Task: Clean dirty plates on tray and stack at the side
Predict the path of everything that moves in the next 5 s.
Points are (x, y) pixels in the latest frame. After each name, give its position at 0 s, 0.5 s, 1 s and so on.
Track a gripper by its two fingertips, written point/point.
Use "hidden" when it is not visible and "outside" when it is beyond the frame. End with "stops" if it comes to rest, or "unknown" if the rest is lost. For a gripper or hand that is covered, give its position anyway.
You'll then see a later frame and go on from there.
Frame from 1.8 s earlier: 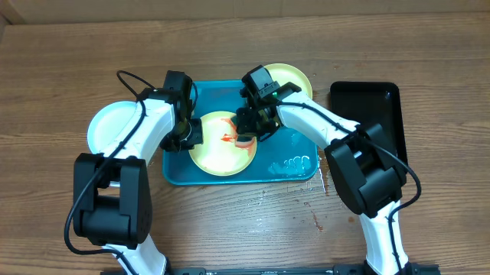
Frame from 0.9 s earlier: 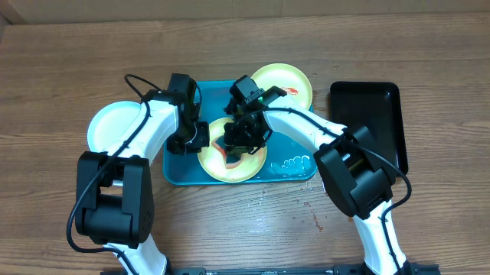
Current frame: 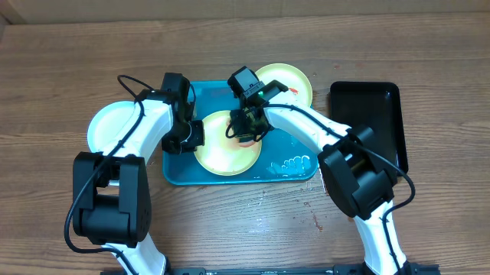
yellow plate: (227, 143) (224, 145) (227, 148) (227, 142) (225, 143) (225, 147) (222, 146) (211, 138) (196, 128) (175, 110) (168, 93)
pink and green sponge: (243, 134) (224, 139) (234, 158) (240, 138) (230, 136) (220, 149) (227, 145) (254, 115) (276, 90) stops
robot's left gripper: (195, 150)/(195, 150) (192, 151)/(192, 151) (195, 151)/(195, 151) (197, 150)/(197, 150) (192, 151)/(192, 151) (192, 151)/(192, 151) (194, 150)/(194, 150) (193, 149)/(193, 149) (162, 128)/(162, 128) (145, 115)/(145, 115) (148, 103)/(148, 103)
robot's right gripper: (241, 133)/(241, 133) (221, 142)/(221, 142) (235, 159)/(235, 159) (255, 133)/(255, 133) (225, 136)/(225, 136) (210, 157)/(210, 157) (230, 147)/(230, 147) (258, 103)/(258, 103) (277, 92)/(277, 92) stops

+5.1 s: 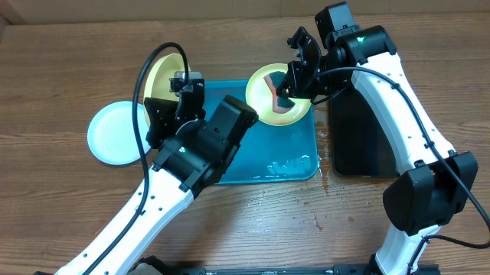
yellow plate: (167, 90) (174, 92) (176, 120) (119, 132) stops
yellow plate: (279, 95) (279, 95) (279, 95) (279, 95) (279, 95) (279, 95) (279, 95) (279, 95) (283, 100) (267, 113) (247, 125)
pink and green sponge: (279, 92) (279, 92) (280, 94) (280, 94) (280, 95) (280, 95) (280, 95) (281, 97) (281, 97) (281, 95) (276, 107)
robot's left gripper: (147, 102)/(147, 102) (153, 103)/(154, 103) (136, 120)/(136, 120) (87, 146)/(87, 146) (94, 154)/(96, 153) (92, 153)/(103, 143) (179, 96)/(196, 92) (239, 106)/(255, 102) (250, 106)/(258, 104) (240, 116)/(240, 116) (215, 126)/(215, 126)
robot's right gripper: (279, 95)/(279, 95) (279, 95)/(279, 95) (280, 97)/(280, 97) (280, 97)/(280, 97) (280, 97)/(280, 97) (280, 97)/(280, 97) (280, 97)/(280, 97) (281, 100)/(281, 100) (281, 100)/(281, 100) (283, 100)/(283, 100) (271, 111)/(271, 111)

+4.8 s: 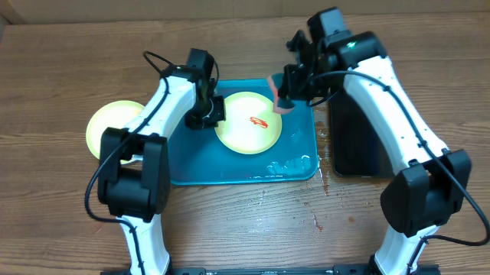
yellow plate: (248, 123) (246, 128) (245, 129) (243, 131) (247, 131) (256, 130) (265, 128) (267, 127) (267, 126) (268, 125) (241, 130)
pink and green sponge: (281, 94) (269, 126) (268, 130) (252, 131) (249, 131) (261, 131) (274, 130) (277, 129) (277, 129) (277, 128) (262, 128)
robot's left gripper: (216, 125)/(216, 125) (214, 127)/(214, 127) (215, 128)/(216, 128) (211, 130)/(212, 130) (215, 131)/(215, 131) (224, 132)/(224, 132) (223, 132)/(223, 132) (225, 121)/(234, 121) (236, 127)/(243, 126) (238, 126)/(238, 126) (207, 135)/(207, 135)
robot's right gripper: (279, 97)/(279, 97) (269, 126)/(269, 126) (267, 129)/(267, 129) (244, 129)/(244, 129) (240, 144)/(240, 144) (269, 135)/(269, 135) (278, 129)/(278, 129) (277, 127)/(277, 127) (277, 127)/(277, 127) (277, 127)/(277, 127) (266, 129)/(266, 129)

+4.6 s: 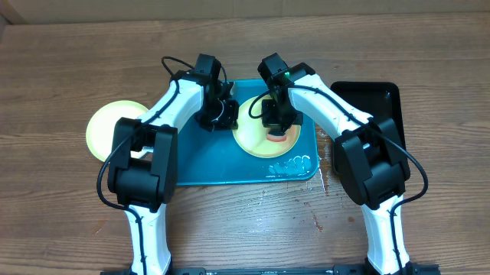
yellow plate: (266, 125) (235, 131) (235, 130) (235, 132) (240, 142) (244, 137) (241, 131) (243, 138) (247, 136) (247, 133) (242, 133)
pink and green sponge: (276, 128) (259, 128) (254, 127) (237, 127) (239, 145) (265, 129) (240, 122) (237, 139) (260, 141) (268, 123) (270, 112)
robot's left gripper: (235, 127)/(235, 127) (204, 136)/(204, 136) (206, 136)/(206, 136) (206, 136)/(206, 136) (211, 138)/(211, 138) stops
robot's right gripper: (275, 128)/(275, 128) (265, 128)/(265, 128) (253, 125)/(253, 125) (231, 127)/(231, 127) (239, 147)/(239, 147) (266, 126)/(266, 126) (235, 122)/(235, 122) (237, 142)/(237, 142) (264, 139)/(264, 139) (273, 121)/(273, 121) (267, 110)/(267, 110)

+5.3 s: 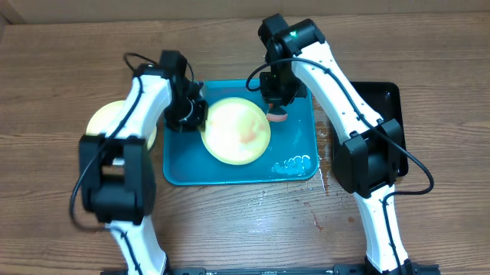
yellow plate: (235, 131) (198, 105) (191, 95) (184, 89) (183, 91) (166, 100) (137, 112) (119, 124) (115, 131) (121, 131) (121, 131)
pink and green sponge: (276, 109) (276, 109) (276, 109) (276, 110) (277, 111) (277, 111) (277, 111) (277, 111) (277, 111) (291, 108) (327, 102)
robot's left gripper: (202, 127)/(202, 127) (164, 106)/(164, 106) (159, 98)/(160, 98) (159, 90)/(160, 90) (162, 88)/(162, 88) (160, 108)/(161, 108) (123, 120)/(123, 120) (74, 148)/(74, 148) (86, 160)/(93, 154) (104, 151)/(117, 139) (156, 111)/(184, 105)
robot's right gripper: (276, 106)/(276, 106) (275, 106)/(275, 106) (275, 107)/(276, 107) (276, 108)/(276, 108) (276, 108)/(277, 108) (276, 109)/(277, 109) (276, 109)/(277, 109) (277, 109)/(277, 109) (277, 109)/(277, 109) (275, 107)/(276, 107) (293, 103)/(293, 103)

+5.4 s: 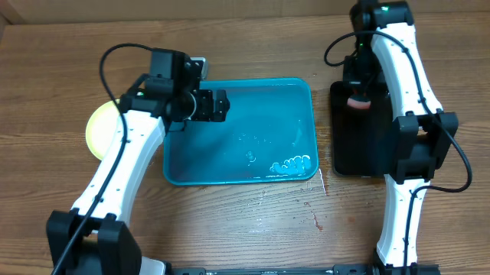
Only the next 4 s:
pink and green sponge: (358, 96) (365, 108) (358, 120) stops
robot's left gripper: (194, 104)/(228, 105) (197, 106)/(231, 107) (197, 105)/(231, 106) (176, 82)/(216, 83) stops
robot's right gripper: (361, 93)/(361, 93) (366, 109)/(367, 109) (356, 117)/(369, 118) (364, 87)/(410, 93) (408, 118)/(468, 126) (419, 134)/(483, 141) (379, 95)/(433, 87) (344, 147)/(386, 133) (342, 160)/(382, 150)

